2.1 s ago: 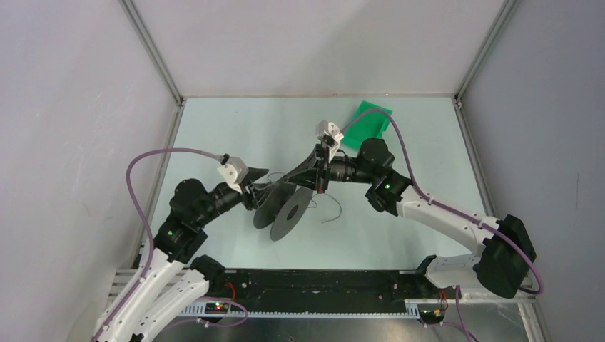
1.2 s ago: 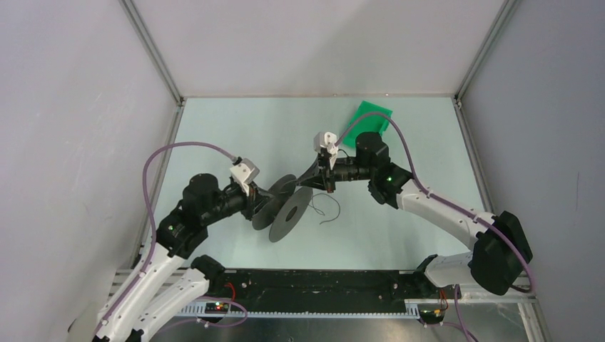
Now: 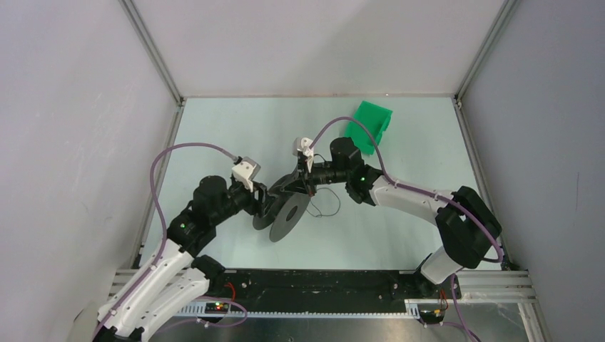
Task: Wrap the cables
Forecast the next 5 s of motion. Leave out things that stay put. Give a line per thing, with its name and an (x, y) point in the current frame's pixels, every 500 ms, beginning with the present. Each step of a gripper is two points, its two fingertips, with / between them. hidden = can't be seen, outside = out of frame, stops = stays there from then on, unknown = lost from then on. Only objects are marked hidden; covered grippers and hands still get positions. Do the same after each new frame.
dark gray spool: (283, 208) (283, 208) (283, 208) (282, 208) (280, 209) (279, 210) (280, 209) (279, 209) (272, 210) (267, 211) (265, 208)
thin dark cable: (318, 200) (319, 198) (319, 198) (319, 199) (318, 200) (318, 200) (318, 199) (315, 200) (310, 203) (304, 199) (301, 199)
robot's left gripper: (262, 185)/(277, 196) (260, 183)/(273, 190) (263, 184)/(277, 192) (262, 184)/(274, 190) (265, 187)/(276, 192) (268, 188)/(274, 191) (273, 191)/(273, 191) (272, 189)/(272, 189) (264, 192)/(264, 192) (259, 193)/(259, 193) (257, 193)/(257, 193)
robot's right gripper: (280, 188)/(280, 188) (279, 188)/(279, 188) (279, 189)/(279, 189) (279, 189)/(279, 189) (279, 189)/(279, 189) (281, 190)/(281, 190) (281, 187)/(281, 187) (282, 188)/(283, 181) (299, 197)/(302, 183) (297, 211)/(299, 198) (307, 184)/(307, 184)

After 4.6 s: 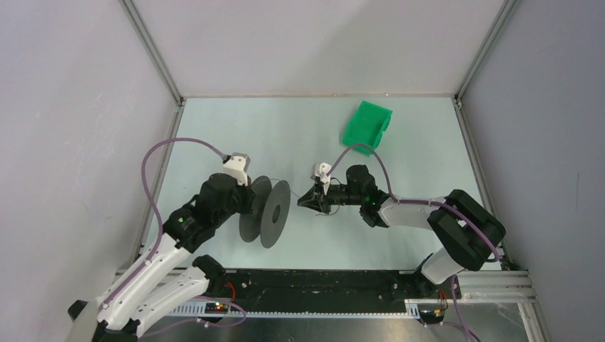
dark gray spool: (265, 212) (265, 207) (256, 194) (254, 191) (254, 188) (255, 183) (255, 179) (252, 178) (251, 177) (243, 171) (234, 167)
thin dark cable: (301, 197) (301, 199) (293, 200) (291, 199) (291, 201) (290, 206) (286, 209) (284, 209) (282, 209) (281, 213) (278, 217)
robot's left gripper: (255, 193)/(255, 193) (253, 189)/(253, 189) (238, 177)/(238, 177) (233, 175)/(233, 175) (235, 175)/(235, 175) (232, 170)/(232, 170) (229, 165)/(229, 165) (226, 164)/(226, 164) (224, 165)/(224, 165) (224, 165)/(224, 165) (206, 155)/(206, 155)
robot's right gripper: (298, 202)/(298, 200) (301, 189)/(301, 189) (296, 206)/(298, 199) (299, 208)/(306, 195) (283, 208)/(287, 187) (272, 214)/(273, 208) (267, 228)/(267, 223) (271, 226)/(273, 214) (276, 213)/(280, 195) (265, 221)/(267, 209) (272, 235)/(272, 235)

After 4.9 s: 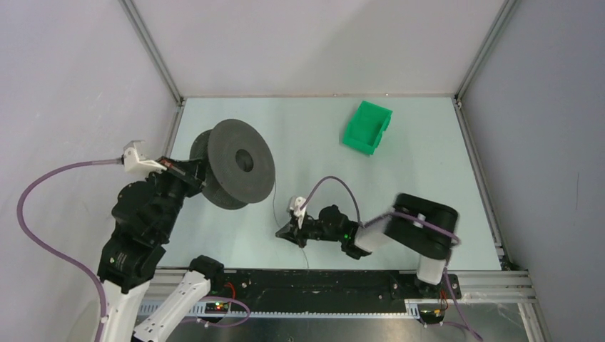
dark gray spool: (233, 164) (243, 185) (254, 205) (262, 206) (263, 196) (261, 181) (256, 168) (257, 161) (257, 156) (252, 154) (249, 153)
thin dark cable: (277, 218) (282, 205) (287, 190) (293, 181) (294, 185) (285, 191) (276, 197) hidden hidden hidden hidden
robot's left gripper: (206, 156)/(206, 156) (222, 170)/(222, 170) (245, 185)/(245, 185) (256, 190)/(256, 190) (249, 176)/(249, 176) (236, 166)/(236, 166) (229, 158)/(229, 158) (228, 155)/(228, 155) (230, 156)/(230, 156) (226, 155)/(226, 155) (226, 159)/(226, 159)
robot's right gripper: (275, 233)/(275, 233) (260, 224)/(260, 224) (268, 176)/(268, 176) (285, 166)/(285, 166) (297, 195)/(297, 195) (283, 207)/(283, 207) (282, 200)/(282, 200) (279, 187)/(279, 187) (278, 175)/(278, 175) (262, 163)/(262, 163) (259, 167)/(259, 167)

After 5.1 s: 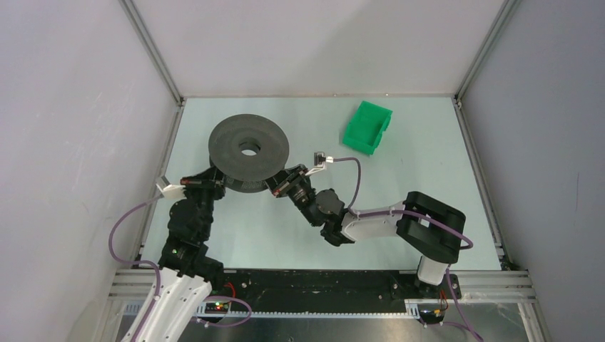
dark gray spool: (249, 153) (247, 153) (246, 153) (248, 154) (248, 155) (248, 154) (252, 156) (268, 164) (278, 172) (285, 180) (288, 184)
robot's left gripper: (225, 159)/(225, 159) (223, 160)/(223, 160) (222, 160)/(222, 160) (223, 160)/(223, 160) (225, 160)/(225, 160) (224, 159)/(224, 159) (228, 159)/(228, 159) (245, 162)/(245, 162) (254, 165)/(254, 165) (262, 166)/(262, 166) (264, 168)/(264, 168)
robot's right gripper: (258, 167)/(258, 167) (259, 168)/(259, 168) (260, 169)/(263, 169) (269, 171)/(272, 171) (275, 172)/(280, 172) (282, 170)/(286, 169) (323, 146)/(328, 145) (328, 147)/(329, 144) (327, 150)/(328, 147) (327, 165)/(327, 153) (326, 160)/(326, 160)

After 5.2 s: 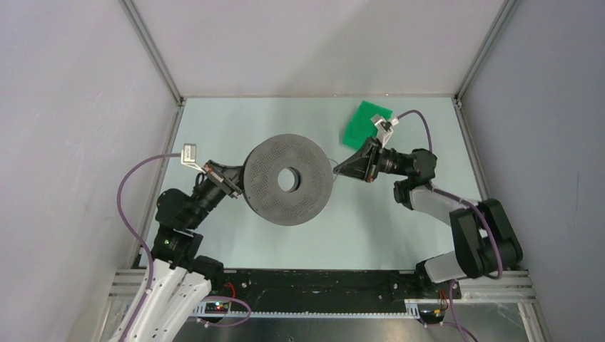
dark gray spool: (288, 180) (284, 161) (270, 148) (264, 144) stops
thin dark cable: (321, 173) (305, 189) hidden hidden hidden hidden hidden hidden hidden hidden hidden
robot's left gripper: (262, 164)/(262, 164) (256, 150)/(256, 150) (244, 147)/(244, 147) (238, 146)/(238, 146) (237, 148)/(237, 148) stops
robot's right gripper: (333, 168)/(333, 168) (315, 184)/(315, 184) (283, 159)/(283, 159) (282, 149)/(282, 149) (274, 156)/(274, 156) (282, 158)/(282, 158) (287, 160)/(287, 160) (281, 158)/(281, 158) (274, 158)/(274, 158) (274, 161)/(275, 161) (281, 162)/(283, 163)

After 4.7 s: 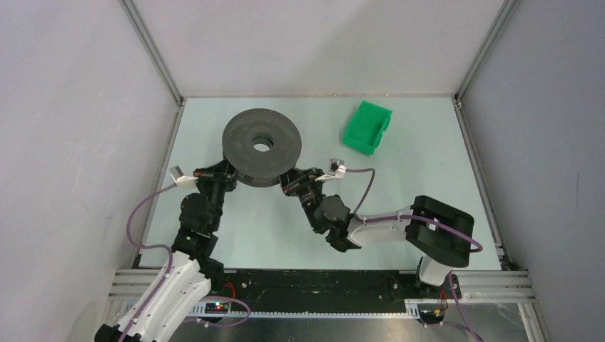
dark gray spool: (262, 147) (261, 146) (260, 146) (261, 146) (275, 158) (294, 185) (299, 203) (299, 205) (297, 198) (294, 183) (283, 167)
robot's left gripper: (237, 152)/(237, 152) (237, 151)/(237, 151) (237, 151)/(237, 151) (237, 149)/(237, 149) (249, 154)/(249, 154) (279, 167)/(279, 167) (287, 178)/(287, 178) (287, 177)/(287, 177) (284, 173)/(284, 173) (277, 160)/(277, 160) (263, 151)/(263, 151)
robot's right gripper: (278, 162)/(279, 162) (283, 163)/(286, 163) (287, 163)/(292, 164) (300, 165)/(306, 164) (351, 146)/(360, 140) (349, 173)/(351, 158) (343, 186)/(341, 170) (343, 198)/(338, 185) (342, 190)/(342, 190) (335, 197)/(335, 197) (310, 165)/(310, 165)

